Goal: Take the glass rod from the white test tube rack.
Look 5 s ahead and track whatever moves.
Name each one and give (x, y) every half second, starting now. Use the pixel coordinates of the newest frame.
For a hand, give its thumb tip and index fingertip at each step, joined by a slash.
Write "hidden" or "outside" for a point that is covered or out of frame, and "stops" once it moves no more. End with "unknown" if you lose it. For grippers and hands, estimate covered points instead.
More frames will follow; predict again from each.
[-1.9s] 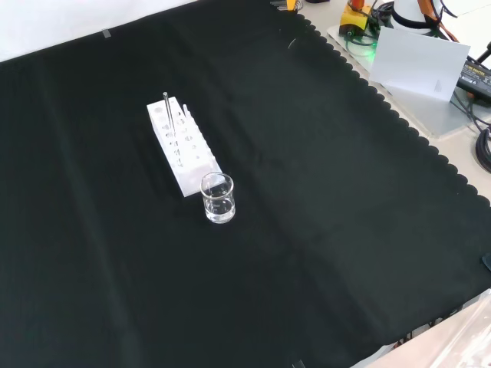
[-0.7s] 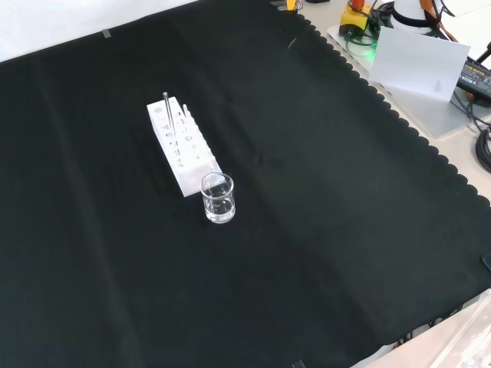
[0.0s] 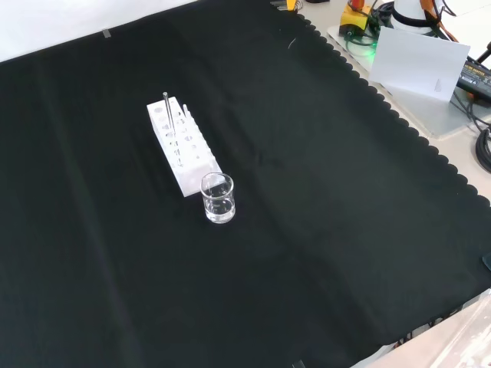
white robot hand: outside outside outside outside outside outside (202, 25)/(143, 6) (192, 42)/(134, 28) (186, 62)/(129, 52) (185, 82)/(131, 74) (182, 93)/(131, 86)

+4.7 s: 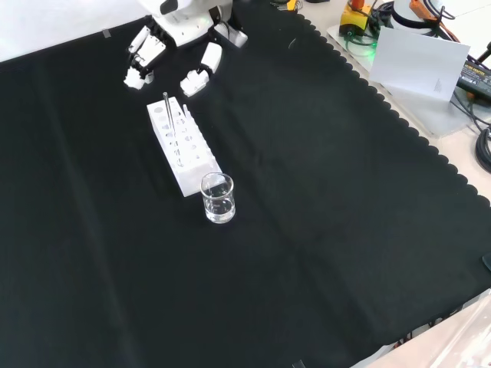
thin glass rod: (173, 129) (173, 129) (173, 129) (173, 129) (173, 129) (173, 129) (173, 129) (171, 128) (170, 127) (174, 120) (179, 111)
white robot hand: (185, 90)/(132, 83) (180, 94)/(130, 88) (176, 98)/(132, 93) (176, 102)/(139, 98) (176, 105)/(146, 103) (174, 106)/(152, 105) (173, 107)/(156, 106) (172, 106)/(157, 106) (170, 104)/(159, 106) (177, 94)/(166, 97) (185, 82)/(173, 86)

